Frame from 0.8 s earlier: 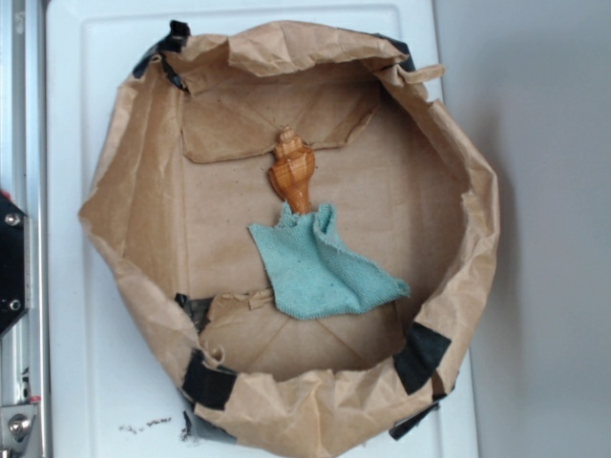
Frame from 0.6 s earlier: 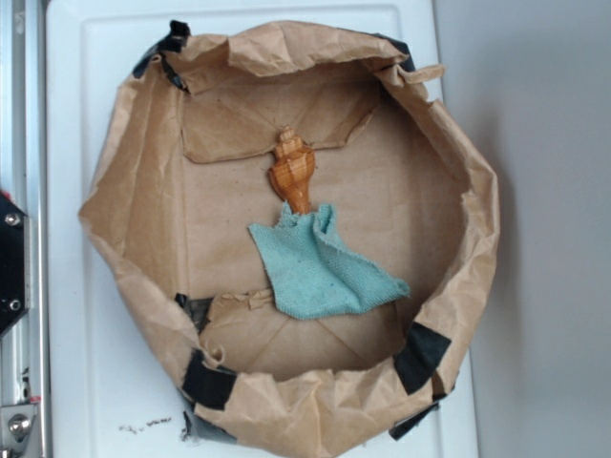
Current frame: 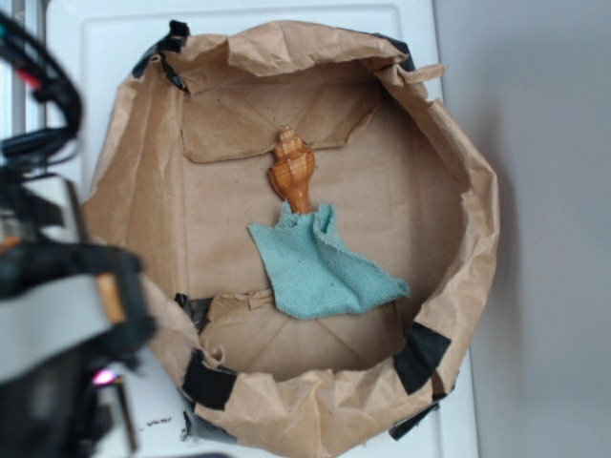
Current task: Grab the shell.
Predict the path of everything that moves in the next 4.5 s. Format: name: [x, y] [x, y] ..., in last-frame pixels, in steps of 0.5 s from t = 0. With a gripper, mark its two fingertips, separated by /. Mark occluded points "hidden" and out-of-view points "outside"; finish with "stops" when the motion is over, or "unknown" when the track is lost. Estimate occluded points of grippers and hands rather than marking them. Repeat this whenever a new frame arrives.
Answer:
black robot gripper: [69, 212]/[118, 410] [163, 221]/[220, 399] [222, 186]/[293, 337] [243, 145]/[329, 262] [243, 122]/[339, 218] [245, 136]/[343, 224] [250, 149]/[351, 223] [255, 149]/[359, 211] [258, 162]/[354, 211] [268, 168]/[339, 203]

